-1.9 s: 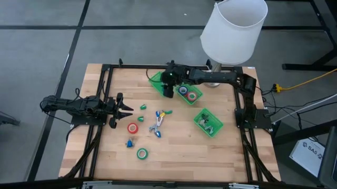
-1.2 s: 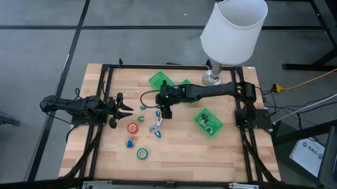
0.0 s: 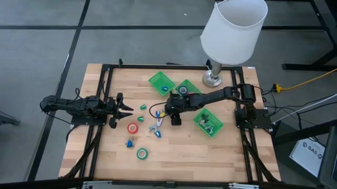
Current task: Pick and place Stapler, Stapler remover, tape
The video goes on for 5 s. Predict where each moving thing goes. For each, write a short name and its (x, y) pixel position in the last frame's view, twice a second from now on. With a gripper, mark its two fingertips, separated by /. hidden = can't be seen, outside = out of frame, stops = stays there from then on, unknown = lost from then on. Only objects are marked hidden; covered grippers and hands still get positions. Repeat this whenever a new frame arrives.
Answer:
green mini stapler: hidden hidden (158, 111) (148, 97) (150, 80) (157, 77) (159, 79) (159, 81) (158, 85) stops
robot's right gripper: (169, 114)/(168, 108) (168, 116)/(168, 112) (162, 117)/(162, 115) (146, 99)/(146, 97) (149, 82)/(150, 80) (157, 77)/(158, 75) (159, 79)/(159, 77) (161, 81)/(162, 80) (161, 82)/(163, 79) (157, 96)/(160, 91) (155, 116)/(156, 110)

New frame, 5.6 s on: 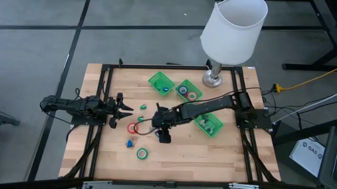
light blue staple remover: (153, 128) (153, 128) (153, 128) (153, 128) (151, 125) (148, 123) stops
robot's right gripper: (156, 132)/(156, 125) (159, 141)/(158, 134) (160, 142)/(162, 136) (159, 142)/(161, 136) (156, 135)/(158, 129) (156, 126)/(158, 123) (157, 131)/(157, 130) (160, 140)/(160, 133) (155, 132)/(154, 122) (152, 126)/(152, 116) (152, 127)/(152, 119)

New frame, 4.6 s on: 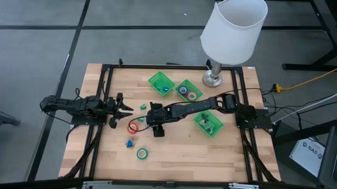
robot's right gripper: (152, 126)/(152, 117) (152, 127)/(152, 119) (153, 128)/(154, 123) (159, 131)/(159, 128) (154, 123)/(154, 120) (152, 101)/(152, 98) (158, 79)/(158, 77) (158, 78)/(158, 76) (159, 82)/(159, 80) (160, 83)/(160, 80) (159, 85)/(160, 79)

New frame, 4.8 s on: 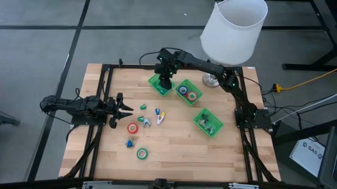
robot's right gripper: (159, 84)/(160, 79) (158, 91)/(158, 84) (155, 104)/(153, 98) (152, 116)/(148, 109) (152, 128)/(149, 121) (155, 133)/(151, 126) (154, 129)/(150, 123) (157, 130)/(153, 124) (159, 129)/(154, 123) (158, 126)/(154, 122) (158, 124)/(155, 120)

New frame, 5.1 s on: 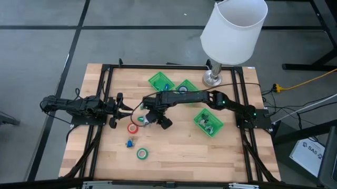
white staple remover: hidden (160, 120) (160, 120) (158, 122) (155, 127) (154, 127) (165, 122) (177, 121) (181, 121) (187, 121) (194, 121)
robot's right gripper: (157, 123)/(154, 119) (158, 118)/(155, 114) (158, 118)/(156, 115) (158, 118)/(158, 118) (156, 125)/(156, 125) (154, 122)/(154, 122) (166, 116)/(166, 116) (177, 117)/(177, 117) (181, 117)/(181, 117) (185, 118)/(185, 118) (185, 117)/(185, 116)

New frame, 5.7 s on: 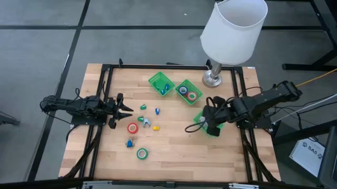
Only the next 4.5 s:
white staple remover: (204, 120) hidden (213, 126) (213, 126) hidden (213, 126) stops
robot's right gripper: (207, 117)/(207, 117) (217, 124)/(217, 123) (216, 123)/(216, 122) (216, 130)/(217, 125) (198, 124)/(198, 118) (174, 115)/(174, 108) (161, 119)/(161, 113) (149, 120)/(149, 114) (155, 121)/(154, 115) (158, 115)/(154, 110)

